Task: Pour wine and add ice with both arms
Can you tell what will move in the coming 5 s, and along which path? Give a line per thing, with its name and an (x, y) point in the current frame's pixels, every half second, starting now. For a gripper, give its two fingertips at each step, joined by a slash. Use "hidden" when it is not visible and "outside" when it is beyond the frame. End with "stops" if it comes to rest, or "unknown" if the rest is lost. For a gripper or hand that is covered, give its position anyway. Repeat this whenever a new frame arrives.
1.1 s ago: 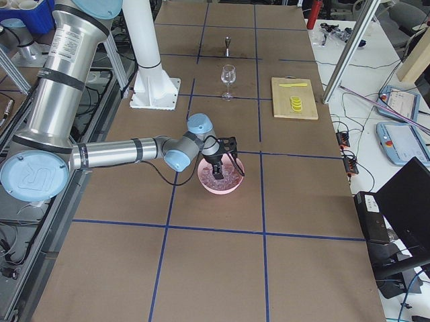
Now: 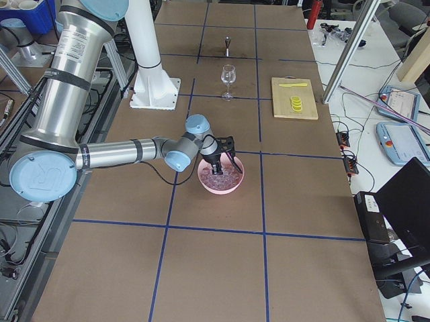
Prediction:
clear ice cube: (218, 174) (224, 144) (230, 113) (231, 88) (228, 68) (226, 67) (226, 70) (227, 74) (228, 78) hidden hidden
robot's right gripper: (220, 170)/(221, 174) (224, 150)/(224, 154) (233, 115)/(233, 118) (231, 78)/(231, 81) (229, 66)/(228, 69) (226, 66)/(226, 69) (226, 66)/(226, 71) (227, 64)/(226, 71) (238, 68)/(238, 78) (254, 93)/(259, 105) (254, 136)/(263, 152)

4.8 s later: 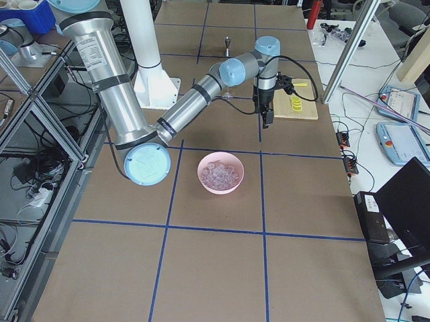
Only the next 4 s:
robot's right gripper: (257, 115)/(265, 129) (243, 161)/(250, 180) (221, 191)/(222, 213) (217, 196)/(216, 219) (217, 197)/(216, 220) (222, 204)/(221, 228) (227, 206)/(226, 229) (227, 204)/(226, 227) (228, 203)/(227, 226)

